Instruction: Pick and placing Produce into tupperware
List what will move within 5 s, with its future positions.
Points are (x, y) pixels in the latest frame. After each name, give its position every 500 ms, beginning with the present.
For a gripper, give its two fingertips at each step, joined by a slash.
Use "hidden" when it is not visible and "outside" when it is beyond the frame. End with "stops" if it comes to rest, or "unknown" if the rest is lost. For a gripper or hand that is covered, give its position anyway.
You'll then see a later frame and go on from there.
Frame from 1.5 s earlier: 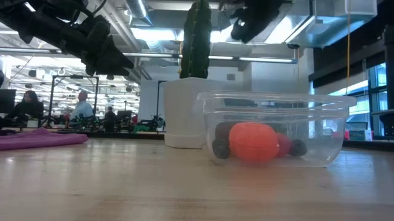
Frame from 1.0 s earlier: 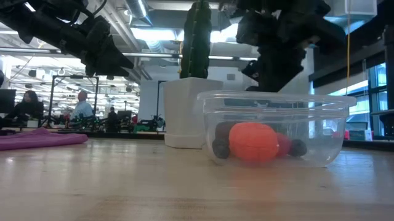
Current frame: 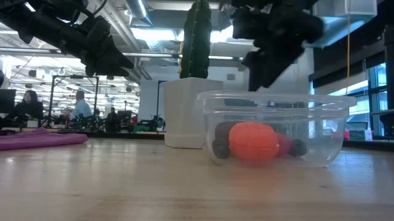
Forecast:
robot's right gripper: (266, 87)/(252, 94) (242, 83)/(240, 81) (247, 88)/(260, 90) (246, 110)/(261, 112) (242, 124)/(257, 125) (244, 127)/(260, 127) (244, 128)/(259, 128) (244, 128)/(259, 128) (243, 134)/(258, 134) (245, 140)/(258, 140) (250, 140)/(258, 139)

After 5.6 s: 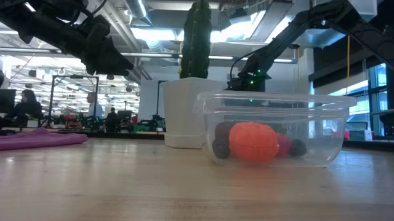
red toy fruit: hidden (258, 101) (253, 51) (248, 1) (248, 43) (247, 85) (251, 101) (261, 130) (263, 136) stops
red toy strawberry: (278, 145) (278, 145) (278, 145) (278, 145) (278, 145) (278, 145) (279, 145) (287, 146) stops
robot's left gripper: (129, 74)/(133, 68) (129, 74)/(133, 68) (129, 74)/(133, 68) (129, 74)/(133, 68) (127, 77)/(131, 71) (127, 77)/(131, 72) (127, 77)/(131, 72) (127, 77)/(131, 72) (132, 60)/(136, 52) (112, 35)/(115, 26) (99, 34)/(101, 25)
robot's right gripper: (253, 141)/(261, 140) (249, 104)/(256, 107) (258, 13)/(261, 24) outside/(244, 4) (245, 84)/(239, 95) (241, 100)/(236, 111) (245, 98)/(239, 109) (248, 92)/(239, 108) outside/(234, 3) (292, 15)/(292, 25) (309, 42)/(312, 51)

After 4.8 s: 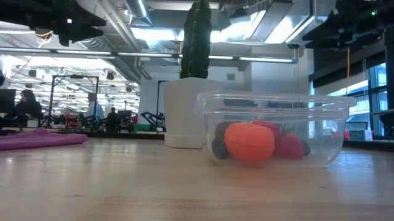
robot's left gripper: (104, 34)/(106, 25) (101, 37)/(102, 27) (110, 59)/(112, 50) (110, 64)/(112, 56) stops
robot's right gripper: (301, 40)/(303, 47) (314, 40)/(317, 50) (311, 42)/(314, 52) (300, 50)/(303, 61) (299, 61)/(304, 70) stops

